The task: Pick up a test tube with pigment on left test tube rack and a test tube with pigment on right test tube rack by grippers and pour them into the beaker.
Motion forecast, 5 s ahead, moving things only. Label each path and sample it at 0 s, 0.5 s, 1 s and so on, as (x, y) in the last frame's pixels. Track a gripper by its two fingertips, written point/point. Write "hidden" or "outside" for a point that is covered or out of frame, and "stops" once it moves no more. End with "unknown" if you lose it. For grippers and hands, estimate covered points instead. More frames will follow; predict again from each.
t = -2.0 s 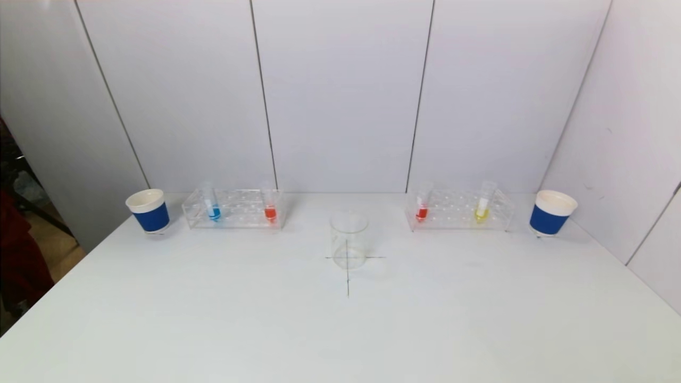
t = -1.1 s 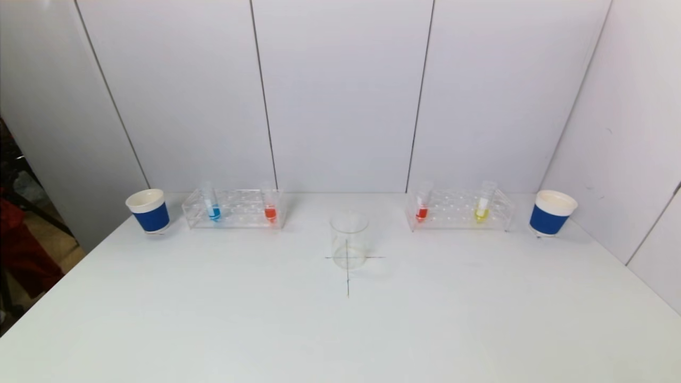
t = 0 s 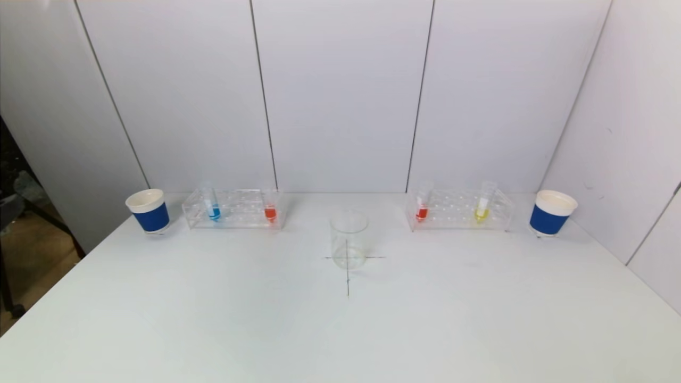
robot's left gripper: outside (78, 178)/(145, 195) (148, 186)/(203, 197) (191, 193)/(240, 200) (225, 200)/(269, 205) (236, 194)/(278, 197) (239, 200)/(279, 203) (239, 200)/(280, 202) (239, 190)/(279, 192) (242, 189)/(282, 190) (245, 187)/(284, 189)

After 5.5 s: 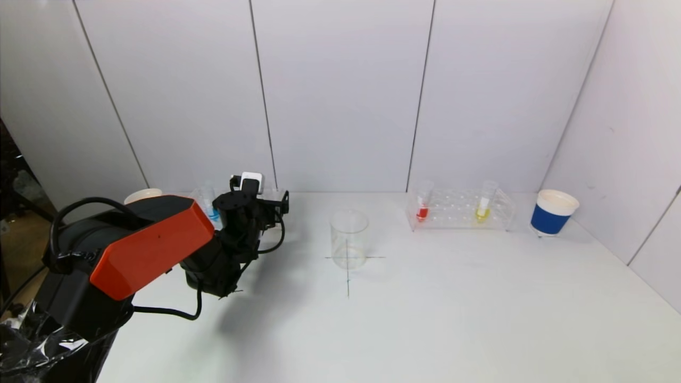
test tube with red-orange pigment: (270, 203) (270, 203) (270, 203) (270, 203) (270, 202) (270, 201) (264, 180) (259, 147) (272, 120) (303, 115) (319, 124)
robot's left gripper: (245, 186)/(283, 188) (244, 185)/(283, 187) (244, 185)/(282, 187) (257, 185)/(272, 186) (260, 185)/(270, 186) (260, 185)/(270, 186) (256, 167)/(266, 168) (245, 124)/(256, 125) (268, 92)/(279, 94) (304, 83)/(314, 88) (331, 106)/(338, 114)

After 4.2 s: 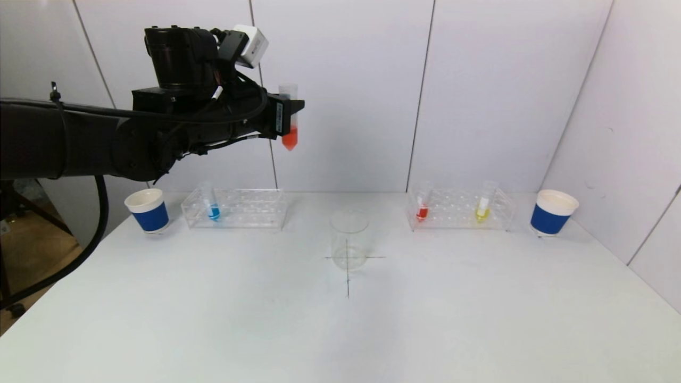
test tube with red-orange pigment: (288, 117) (313, 113) (321, 132) (328, 153) (332, 168) (331, 173) (335, 179) (334, 180) (335, 178) (335, 174) (336, 172)
robot's left gripper: (284, 90)/(295, 93) (317, 86)/(326, 93) (341, 120)/(346, 129) (348, 150)/(350, 161) (340, 156)/(340, 168) (343, 164)/(342, 176) (346, 169)/(344, 180) (345, 168)/(342, 178) (344, 167)/(342, 177) (345, 163)/(341, 172) (350, 163)/(346, 172)

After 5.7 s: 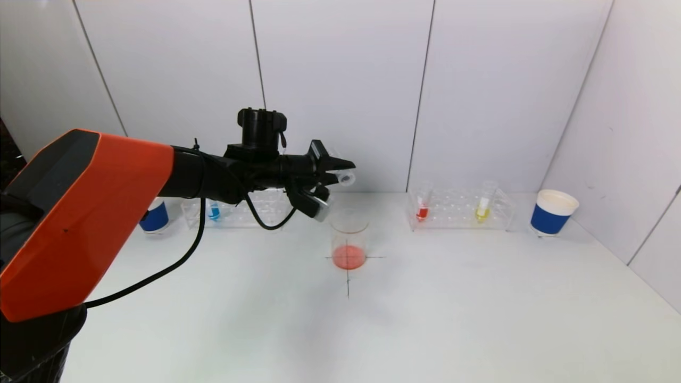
test tube with red-orange pigment: (339, 169) (340, 164) (337, 139) (294, 118) (250, 96) (191, 108) (153, 132) (139, 153) (138, 169) (137, 184) (140, 195)
robot's left gripper: (353, 161)/(349, 170) (351, 156)/(348, 165) (345, 122)/(344, 133) (313, 96)/(318, 107) (253, 67)/(264, 72) (169, 81)/(182, 81) (140, 103)/(153, 103) (118, 127)/(130, 127) (116, 143)/(127, 142) (121, 161)/(132, 160) (124, 170)/(135, 169)

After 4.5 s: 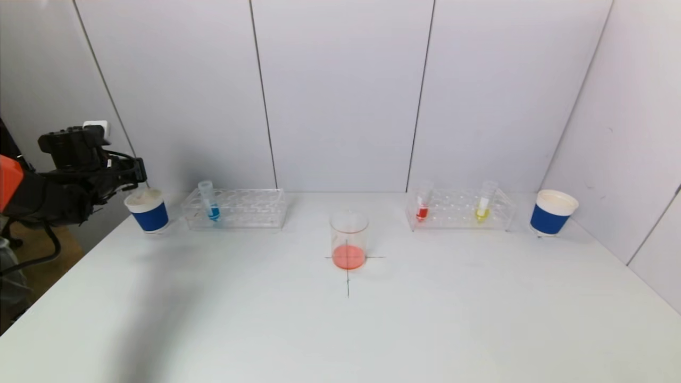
test tube with red-orange pigment: (137, 183) (140, 195) (142, 200) (143, 200) (142, 200) (143, 210) stops
robot's left gripper: (121, 160)/(132, 158) (123, 170)/(134, 169) (126, 175)/(137, 174) (126, 176)/(137, 175) (123, 172)/(138, 170) (110, 173)/(151, 170) (108, 165)/(154, 162) (118, 150)/(171, 151) (77, 187)/(144, 192) outside/(77, 259) outside

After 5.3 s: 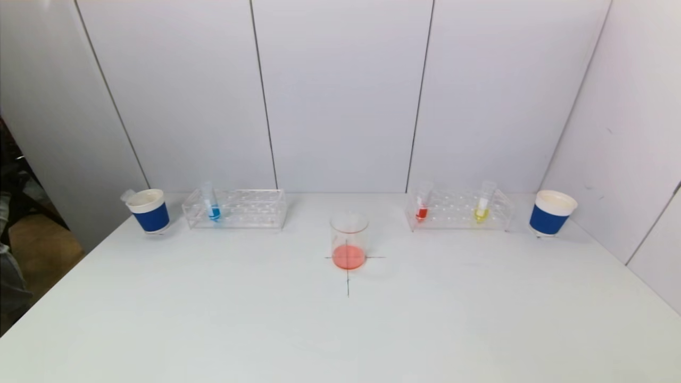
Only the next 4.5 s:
robot's right gripper: outside outside outside outside outside outside (641, 121)/outside (541, 160)/(601, 159) (506, 181)/(556, 181) (488, 194)/(533, 194)

